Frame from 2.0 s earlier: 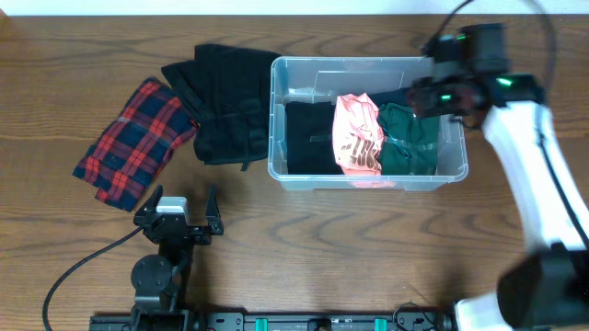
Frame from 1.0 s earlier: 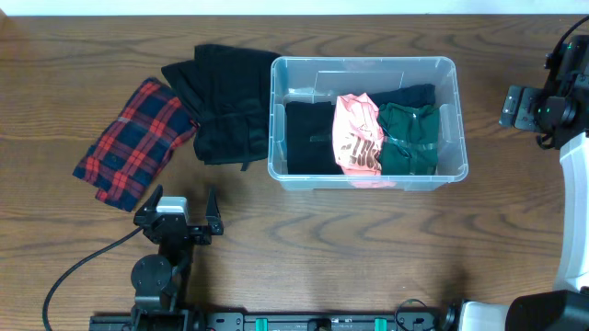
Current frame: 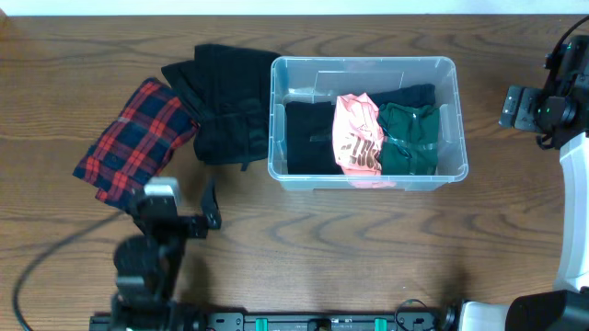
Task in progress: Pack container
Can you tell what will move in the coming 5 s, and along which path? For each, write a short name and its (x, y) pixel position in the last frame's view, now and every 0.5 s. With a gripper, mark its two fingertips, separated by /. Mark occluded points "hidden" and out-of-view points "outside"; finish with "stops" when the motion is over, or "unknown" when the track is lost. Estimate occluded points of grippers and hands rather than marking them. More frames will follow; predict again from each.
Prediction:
robot's left gripper: (161, 176)/(212, 177) (168, 103)/(220, 104) (211, 100)/(218, 100) (247, 113)/(248, 114) (261, 112)/(262, 112) (263, 122)/(264, 123) (266, 123)/(267, 123) (271, 121)/(272, 121) (269, 117)/(270, 118) (200, 90)/(223, 89) (173, 90)/(207, 84)

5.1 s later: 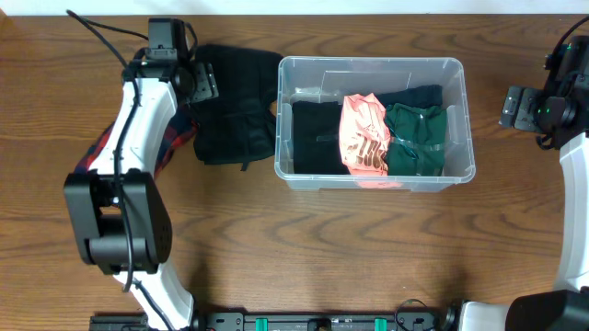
black folded garment: (228, 101) (228, 101) (228, 101) (228, 101) (228, 101) (229, 101) (230, 101) (227, 101) (188, 80) (204, 63) (345, 95)
robot's left gripper: (175, 93)/(208, 86) (168, 101)/(203, 90) (168, 98)/(203, 87) (183, 105)/(216, 96) (188, 100)/(214, 94) (189, 99)/(214, 93) (196, 98)/(207, 95) (200, 93)/(201, 93) (174, 53)/(176, 53) (185, 33)/(187, 34) (317, 76)/(318, 78)

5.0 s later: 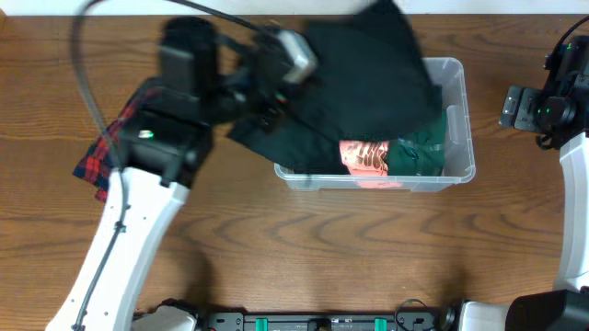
black folded garment: (345, 95) (360, 108) (368, 106) (371, 98) (371, 88) (372, 78) (366, 105) (367, 117) (364, 123) (361, 123) (358, 119)
robot's left gripper: (317, 76)/(318, 78) (344, 91)/(345, 94) (349, 83)/(349, 85) (357, 70)/(357, 72) (355, 54)/(356, 56) (349, 58)/(350, 60) (347, 87)/(347, 89) (356, 97)/(357, 99) (355, 105)/(356, 107) (361, 112)/(361, 114) (362, 47)/(377, 98)

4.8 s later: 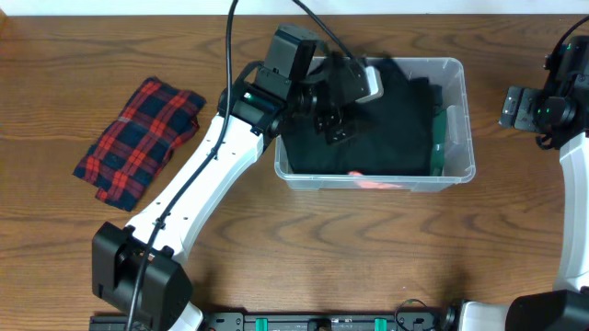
robot's left gripper: (363, 73)/(373, 123) (355, 49)/(373, 92) (364, 60)/(364, 61) (355, 95)/(355, 96) (353, 102)/(354, 102) (370, 64)/(371, 65) (372, 55)/(373, 56) (361, 84)/(362, 85) (348, 61)/(348, 61) (305, 105)/(305, 105) (299, 110)/(300, 110)

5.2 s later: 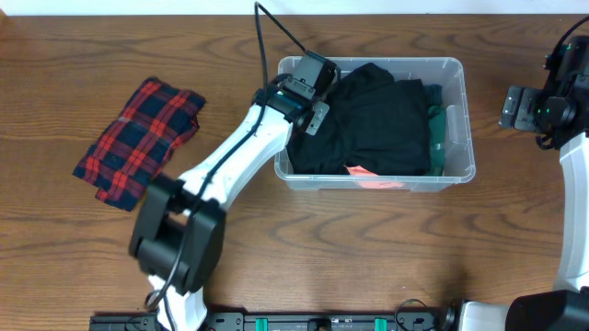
black folded garment: (360, 124) (360, 124) (360, 124) (360, 124) (360, 124) (360, 124) (358, 124) (352, 122) (348, 122) stops
clear plastic bin: (375, 123) (375, 123) (375, 123) (375, 123) (375, 123) (375, 123) (373, 123) (366, 121) (362, 121) stops
robot's left gripper: (302, 102)/(302, 103) (256, 79)/(257, 80) (256, 66)/(264, 69) (263, 78)/(284, 83) (266, 77)/(283, 82) (269, 82)/(286, 86) (271, 82)/(283, 85) (261, 81)/(272, 84) (242, 70)/(273, 77) (181, 65)/(228, 68) (74, 110)/(96, 100)

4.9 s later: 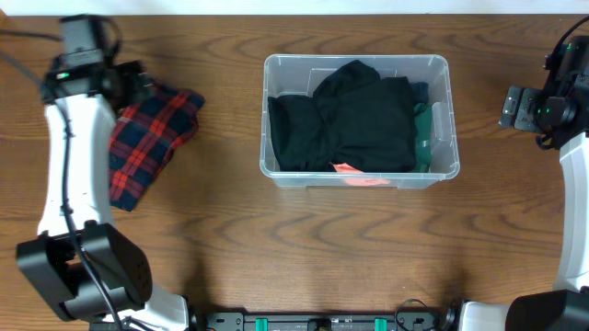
red and navy plaid cloth: (140, 143) (140, 143) (141, 143) (144, 143) (156, 136) (167, 128) (170, 125) (173, 123) stops
robot's left gripper: (85, 102)/(126, 88) (51, 143)/(54, 141) (73, 164)/(76, 162) (99, 172)/(102, 170) (126, 177)/(127, 176) (170, 153)/(170, 153) (152, 124)/(158, 117) (107, 114)/(142, 101) (107, 115)/(142, 105) (120, 127)/(152, 118) (129, 128)/(160, 121)

